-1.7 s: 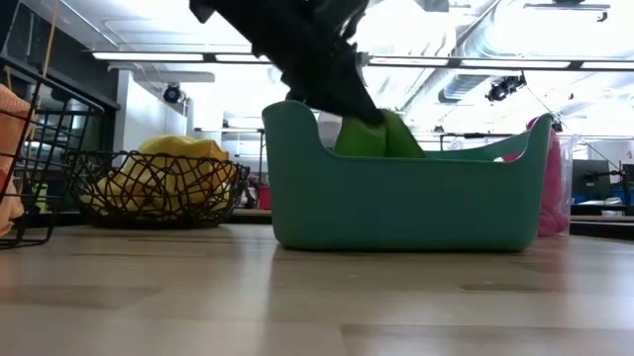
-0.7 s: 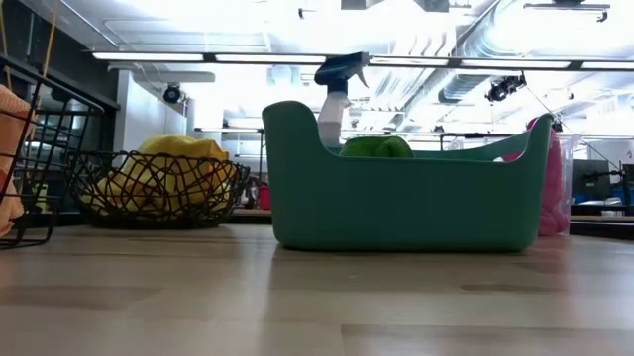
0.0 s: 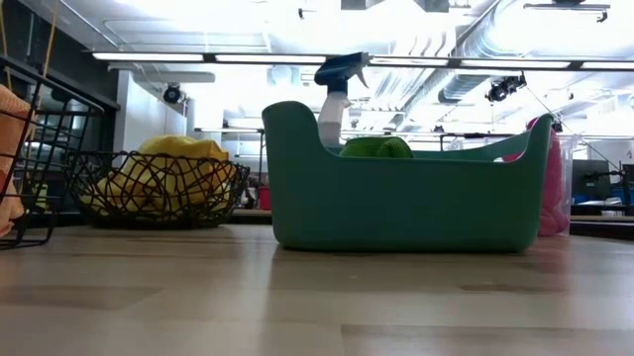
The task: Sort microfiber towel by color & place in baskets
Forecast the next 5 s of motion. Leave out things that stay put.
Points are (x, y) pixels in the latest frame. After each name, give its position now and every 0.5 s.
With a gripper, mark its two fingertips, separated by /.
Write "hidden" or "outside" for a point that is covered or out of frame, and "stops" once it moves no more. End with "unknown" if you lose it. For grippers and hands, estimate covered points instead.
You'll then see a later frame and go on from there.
green microfiber towel: hidden hidden (382, 38) (398, 115) (404, 140) (403, 142) stops
robot's left gripper: outside outside outside outside outside outside (271, 1)/outside (299, 136)/(314, 118) (298, 189)/(316, 180) (324, 129)/(336, 118) outside
robot's right gripper: outside outside outside (404, 101)/(404, 101) (407, 129)/(416, 137) (417, 30)/(416, 57) (384, 18)/(397, 38) (383, 42)/(403, 63) (380, 53)/(400, 72) (380, 52)/(399, 71) (335, 109)/(354, 127)

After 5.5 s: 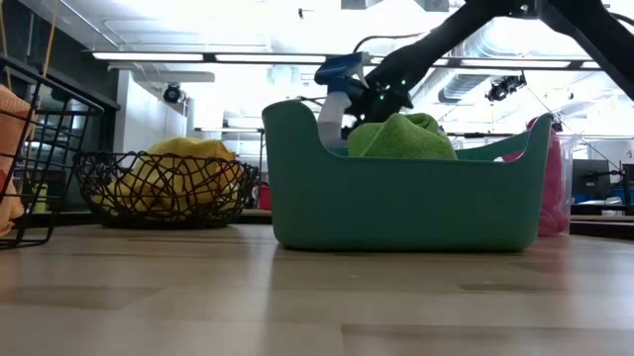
green microfiber towel: (402, 146) (406, 144) (410, 142) (411, 141) (411, 141) (411, 141) (411, 141) (410, 143) (407, 150) (402, 158) (390, 156)
green microfiber towel: hidden hidden hidden hidden (540, 4) (432, 61) (411, 65) (407, 79) (407, 106) (419, 137) (413, 133)
robot's right gripper: (328, 191)/(350, 200) (342, 227)/(365, 230) (360, 213)/(362, 213) (376, 40)/(376, 40) outside outside outside outside (401, 99)/(401, 99) (416, 164)/(417, 165) (402, 93)/(412, 115)

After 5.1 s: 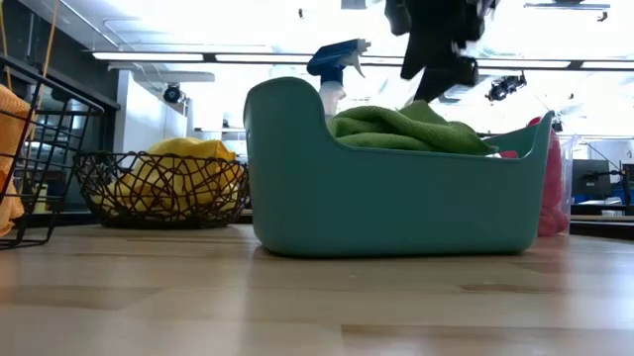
robot's left gripper: outside outside outside (176, 30)/(176, 30) (172, 20)/(172, 20) (173, 25)/(173, 25) (174, 25)/(174, 25) (174, 27)/(174, 27) (167, 122)/(167, 122) (158, 76)/(158, 76) (151, 70)/(151, 70)
robot's right gripper: (404, 85)/(415, 110) (449, 37)/(454, 48) (507, 9)/(507, 10) (507, 41)/(507, 41) (504, 16)/(504, 16) (520, 10)/(520, 10) (500, 27)/(500, 27) (498, 62)/(498, 62) (501, 125)/(501, 125) (510, 97)/(510, 97) (513, 60)/(513, 60)

